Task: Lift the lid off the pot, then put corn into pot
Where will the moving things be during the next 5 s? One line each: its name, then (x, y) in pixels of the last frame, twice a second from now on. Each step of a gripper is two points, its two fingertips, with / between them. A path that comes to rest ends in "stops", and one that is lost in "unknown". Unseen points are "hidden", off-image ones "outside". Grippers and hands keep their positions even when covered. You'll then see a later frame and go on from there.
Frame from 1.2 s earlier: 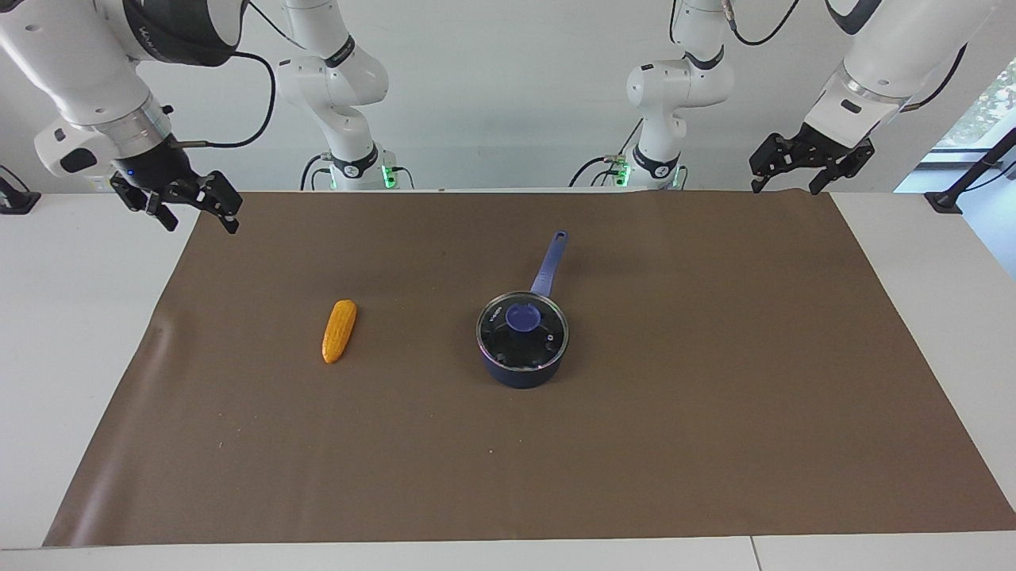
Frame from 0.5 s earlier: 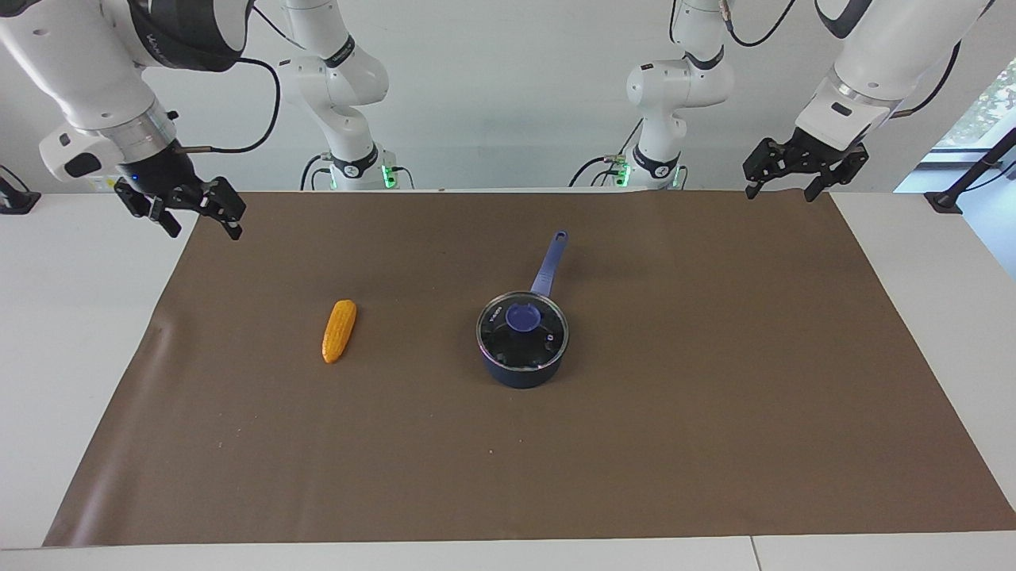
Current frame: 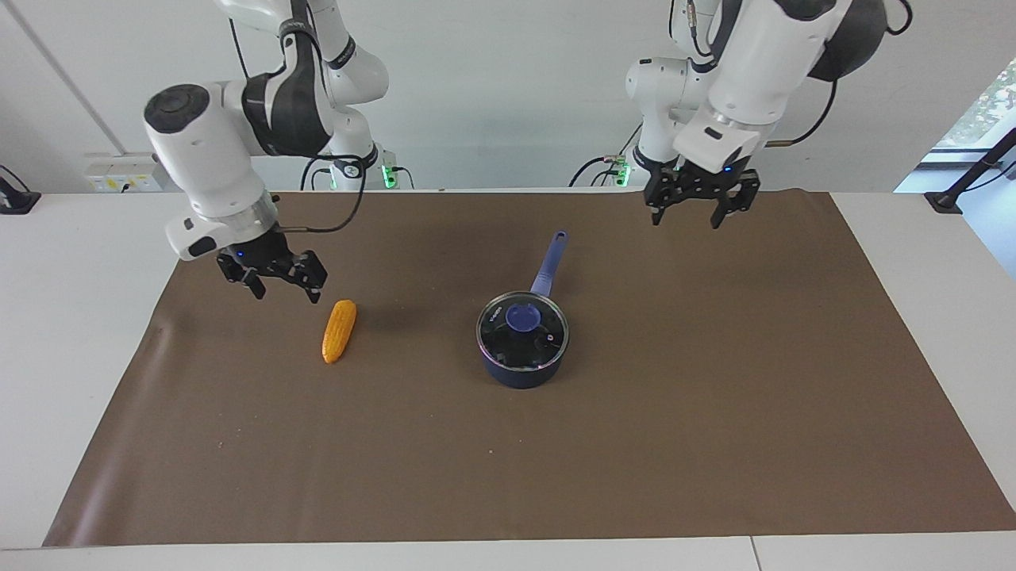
yellow corn cob: (338, 330) (338, 330) (338, 330) (338, 330) (339, 331) (334, 325) (322, 312) (330, 310) (346, 309) (351, 311) (356, 312)
robot's left gripper: (659, 220)/(714, 223) (540, 269)/(589, 277) (508, 282)/(556, 292) (500, 302)/(546, 311) (504, 310)/(551, 319) (501, 315)/(547, 323) (497, 320)/(544, 328) (500, 321)/(547, 329) stops
robot's right gripper: (262, 295)/(313, 299) (305, 321)/(350, 325) (323, 317)/(366, 319) (324, 323)/(366, 325) (334, 325)/(354, 326) (327, 313)/(346, 314) (314, 295)/(335, 295) (326, 296)/(347, 296) (338, 295)/(359, 295) (346, 296)/(367, 295) (348, 298)/(369, 297)

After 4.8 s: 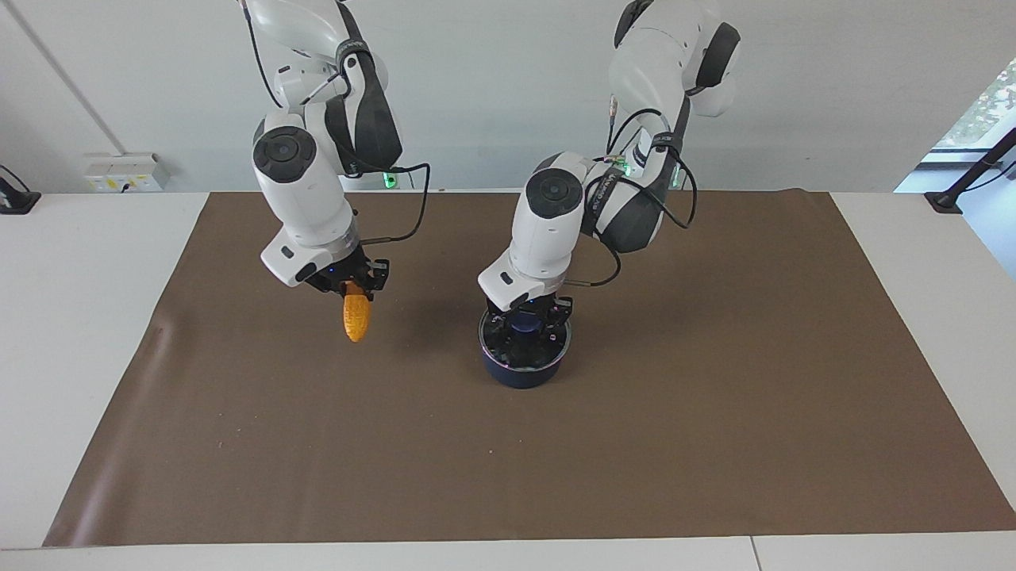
yellow corn cob: (356, 312) (358, 312) (364, 311) (377, 309) (416, 309) (503, 326) (529, 338) stops
glass lid with blue knob: (525, 330) (526, 329) (528, 326) (549, 312) (656, 299) (756, 327) (765, 327) (761, 330) stops
robot's left gripper: (507, 324)/(539, 330) (507, 324)/(539, 330) (509, 317)/(542, 322) (524, 301)/(557, 306) (643, 287)/(679, 293) (760, 327)/(791, 330) (760, 324)/(789, 323) (755, 328)/(784, 327) (754, 327)/(798, 328) (779, 284)/(832, 289) (761, 215)/(816, 220)
robot's right gripper: (348, 298)/(369, 297) (348, 298)/(369, 297) (355, 299)/(376, 297) (366, 298)/(387, 296) (406, 297)/(426, 296) (506, 321)/(526, 321) (517, 329)/(537, 329) (508, 330)/(538, 331) (436, 307)/(489, 310) (267, 233)/(327, 239) (220, 216)/(279, 217)

